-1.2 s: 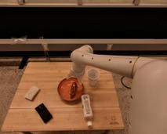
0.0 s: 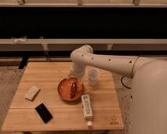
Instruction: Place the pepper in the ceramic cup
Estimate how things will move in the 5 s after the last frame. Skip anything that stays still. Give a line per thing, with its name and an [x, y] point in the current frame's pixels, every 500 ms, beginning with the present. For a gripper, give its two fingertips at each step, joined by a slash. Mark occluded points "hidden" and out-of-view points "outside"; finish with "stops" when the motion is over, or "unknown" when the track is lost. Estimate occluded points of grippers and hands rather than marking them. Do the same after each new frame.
dark red pepper: [73, 90] [73, 90] [73, 90] [73, 90] [73, 90] [73, 90] [73, 90] [73, 90] [73, 87] [74, 81] [78, 73]
robot's right gripper: [80, 85]/[66, 79] [80, 85]/[66, 79] [80, 85]/[66, 79] [80, 85]/[66, 80] [78, 88]/[65, 84] [78, 90]/[65, 86] [79, 90]/[66, 87] [76, 89]/[70, 88] [73, 85]/[72, 85] [74, 79]/[73, 79] [80, 70]/[79, 70]

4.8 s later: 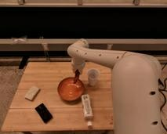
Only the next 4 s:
dark red pepper: [77, 76] [80, 69] [84, 66] [92, 66] [94, 67] [94, 70] [94, 73] [93, 78] [93, 78]
robot's right gripper: [77, 74]/[76, 74] [81, 67]/[80, 66] [85, 64]/[84, 64] [93, 63]/[92, 62] [97, 65]/[95, 64] [102, 70]/[90, 66] [103, 71]/[88, 65] [102, 69]/[86, 63] [101, 67]/[85, 62]

